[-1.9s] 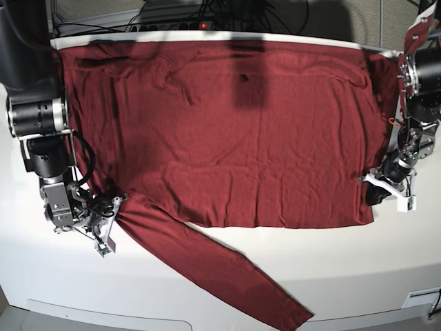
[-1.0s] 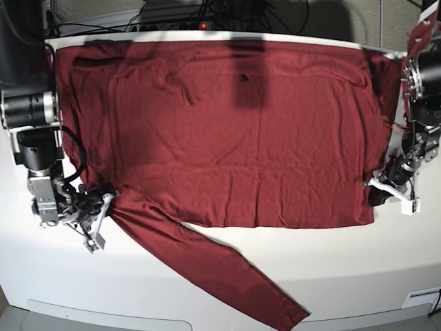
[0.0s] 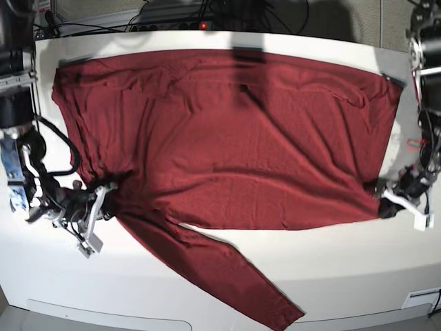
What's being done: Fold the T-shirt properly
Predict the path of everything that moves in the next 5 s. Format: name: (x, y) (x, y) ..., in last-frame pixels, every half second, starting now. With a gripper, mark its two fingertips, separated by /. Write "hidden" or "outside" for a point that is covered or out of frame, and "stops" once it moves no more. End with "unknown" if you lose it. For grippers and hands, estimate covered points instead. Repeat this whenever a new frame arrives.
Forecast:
dark red long-sleeved T-shirt: (220, 152) (218, 143) (216, 134) (214, 129) (213, 127) stops
robot's left gripper: (380, 219)/(379, 219) (382, 201)/(382, 201) (404, 175)/(403, 175) (413, 147)/(412, 147) (410, 134)/(408, 134) (415, 133)/(401, 132) (416, 139)/(403, 140) (417, 144)/(404, 145) (413, 142)/(400, 143) stops
robot's right gripper: (120, 220)/(120, 220) (94, 190)/(93, 190) (78, 166)/(78, 167) (86, 129)/(85, 130) (87, 118)/(80, 123) (83, 160)/(71, 167) (106, 223)/(93, 227) (137, 240)/(124, 244) (148, 227)/(135, 231) (156, 222)/(144, 226) (158, 206)/(147, 210)

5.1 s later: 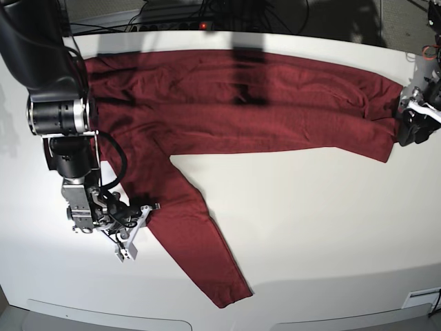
dark red long-sleeved T-shirt: (213, 126) (213, 126) (215, 123) (219, 119) (220, 114) stops
robot's right gripper: (157, 206)/(148, 210) (157, 215)/(156, 215) (169, 217)/(168, 217) (221, 201)/(221, 201) (252, 143)/(252, 143) (255, 123)/(255, 123) (268, 115)/(259, 127) (225, 214)/(210, 224) (198, 208)/(181, 215) (187, 223)/(170, 224) (208, 218)/(191, 222)

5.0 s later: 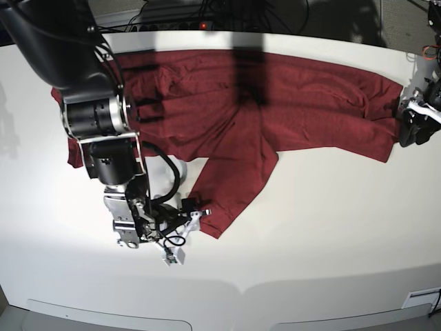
robot's left gripper: (414, 143)/(401, 144) (414, 143)/(401, 144) (413, 141)/(399, 141) (416, 143)/(402, 143) (416, 143)/(402, 143) (416, 143)/(402, 143) (416, 143)/(402, 143) (403, 141)/(390, 141) (367, 131)/(352, 129) (326, 117)/(310, 107) (347, 140)/(331, 128)
robot's right gripper: (208, 218)/(191, 222) (205, 215)/(205, 215) (280, 212)/(279, 212) (311, 185)/(310, 186) (326, 161)/(326, 161) (324, 136)/(324, 136) (333, 188)/(326, 185) (280, 229)/(268, 231) (159, 230)/(146, 233) (117, 184)/(106, 187) (99, 170)/(87, 172)

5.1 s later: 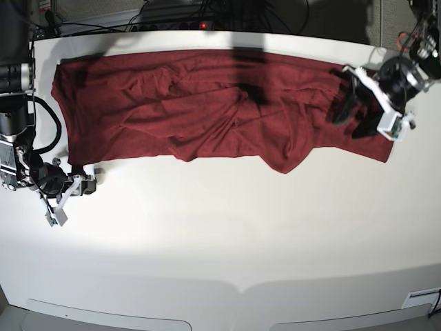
robot's left gripper: (348, 132)/(332, 118) (342, 106)/(326, 92) (327, 104)/(310, 90) (327, 106)/(309, 93) (318, 101)/(300, 87) (308, 107)/(292, 93) (299, 97)/(298, 96) (326, 115)/(324, 114) (327, 116)/(326, 115) (328, 116)/(325, 114) (330, 118)/(324, 113)
robot's right gripper: (98, 170)/(87, 172) (88, 179)/(77, 179) (83, 208)/(73, 209) (89, 237)/(77, 241) (95, 238)/(83, 242) (99, 234)/(87, 238) (99, 233)/(87, 238) (98, 231)/(86, 236) (98, 231)/(87, 235) (110, 231)/(98, 236) (109, 229)/(97, 233)

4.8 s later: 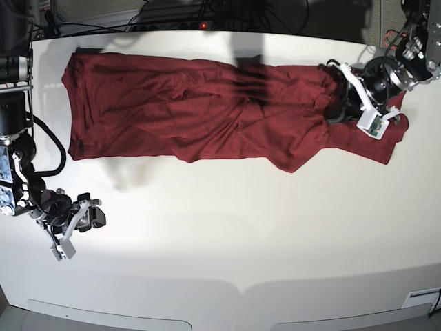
robot's left gripper: (327, 117)/(326, 117) (311, 99)/(302, 89) (325, 110)/(316, 101) (322, 110)/(313, 101) (319, 109)/(309, 100) (316, 106)/(315, 105) (315, 126)/(314, 126) (383, 140)/(383, 140) (395, 114)/(394, 113) (418, 141)/(404, 138) (412, 136)/(398, 131)

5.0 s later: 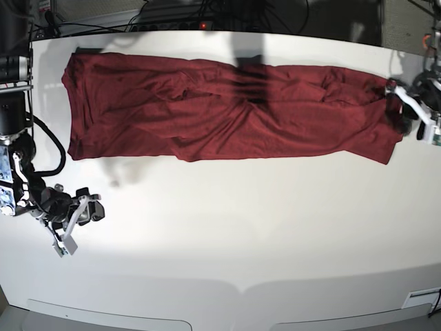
dark red long-sleeved T-shirt: (228, 110) (228, 110) (228, 111) (229, 111) (230, 111) (233, 110) (225, 110) (212, 110) stops
robot's left gripper: (412, 136)/(398, 131) (406, 124)/(397, 124) (382, 114)/(375, 115) (369, 117)/(368, 117) (411, 121)/(410, 122) (395, 129)/(394, 129) (296, 131)/(294, 130) (266, 132)/(254, 127) (268, 134)/(256, 124) (304, 143)/(288, 137) (311, 139)/(293, 135)
robot's right gripper: (108, 222)/(96, 227) (107, 218)/(95, 223) (108, 221)/(97, 226) (108, 221)/(97, 226) (116, 217)/(105, 220) (124, 211)/(113, 214) stops

